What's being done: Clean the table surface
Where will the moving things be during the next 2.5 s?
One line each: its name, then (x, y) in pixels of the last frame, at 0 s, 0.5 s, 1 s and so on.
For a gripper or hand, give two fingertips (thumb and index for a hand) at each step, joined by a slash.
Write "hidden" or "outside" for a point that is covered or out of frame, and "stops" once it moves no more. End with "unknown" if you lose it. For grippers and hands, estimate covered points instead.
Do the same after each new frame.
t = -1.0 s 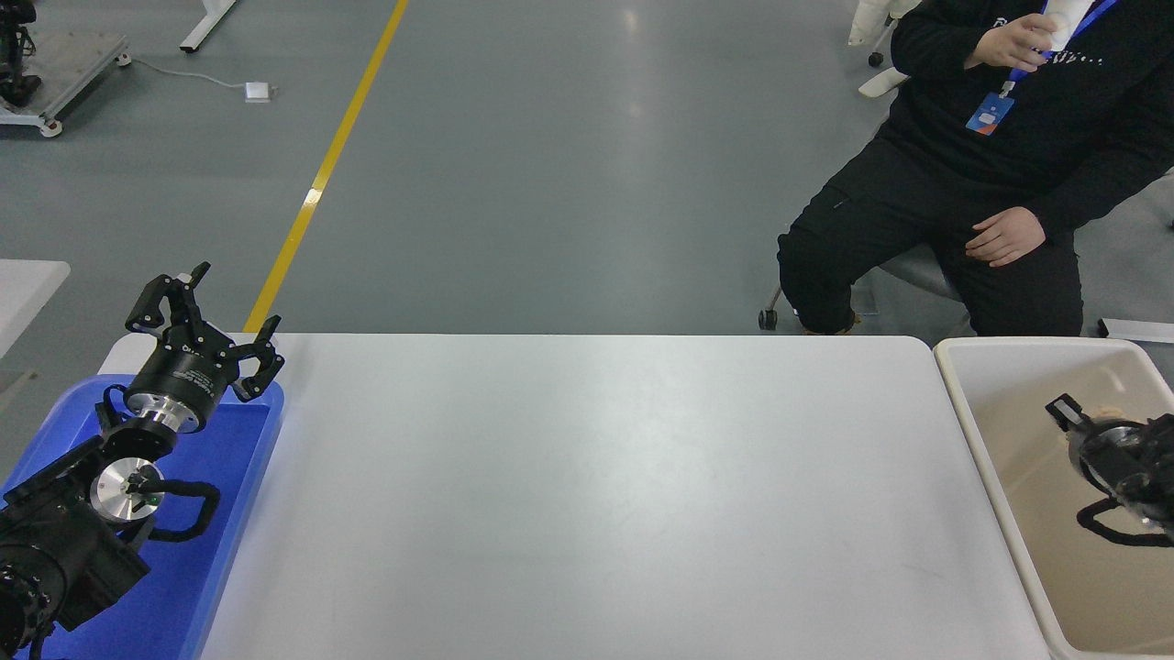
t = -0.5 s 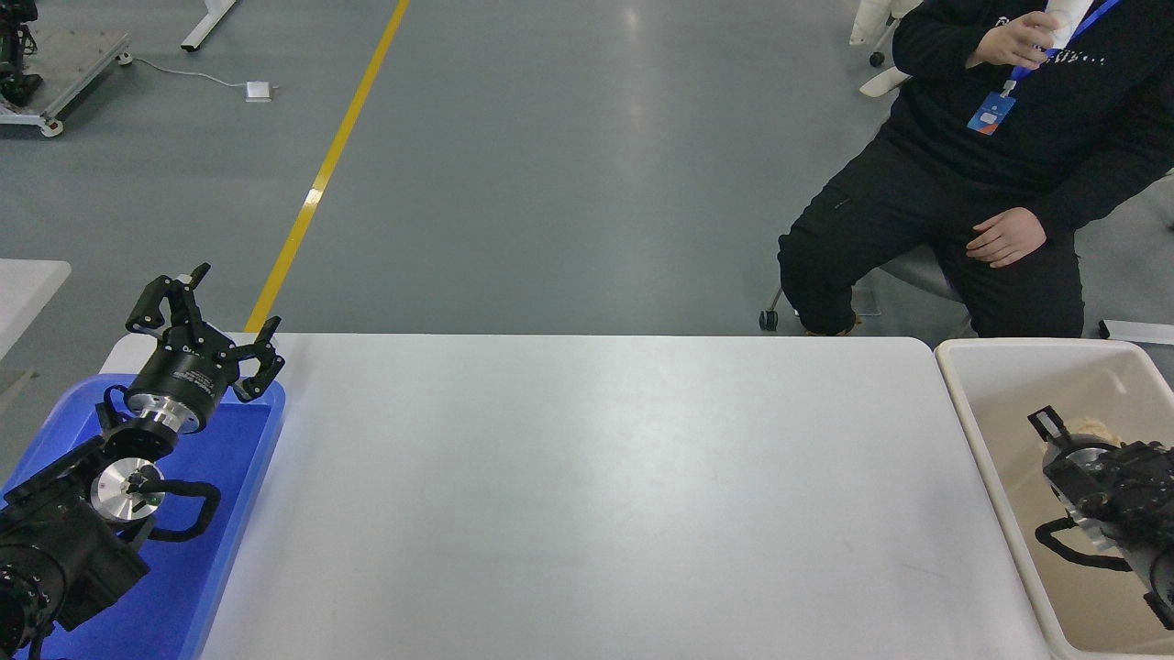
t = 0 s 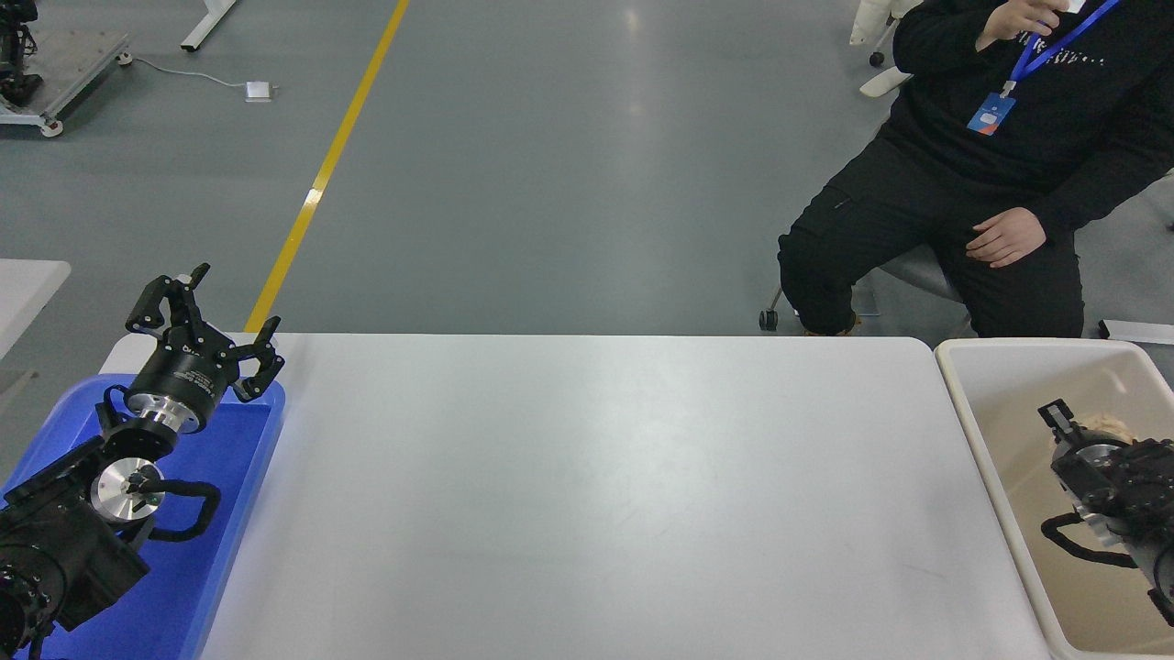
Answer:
white paper cup: (1073, 2) hidden hidden hidden (1159, 55) hidden
left hand: (1046, 2)/(1068, 5) outside outside (1106, 20)/(1137, 22) (1023, 155)/(1020, 173) (1048, 371)/(1059, 395)
right hand: (974, 227)/(965, 246) (974, 227)/(965, 246) (980, 220)/(966, 243) (1012, 240)/(1000, 261) (1019, 280)/(1009, 303) outside
robot's right gripper: (1050, 405)/(1095, 467) (1082, 401)/(1128, 464) (1116, 333)/(1144, 402) (997, 235)/(971, 306) (856, 249)/(809, 310) (813, 267)/(767, 323)

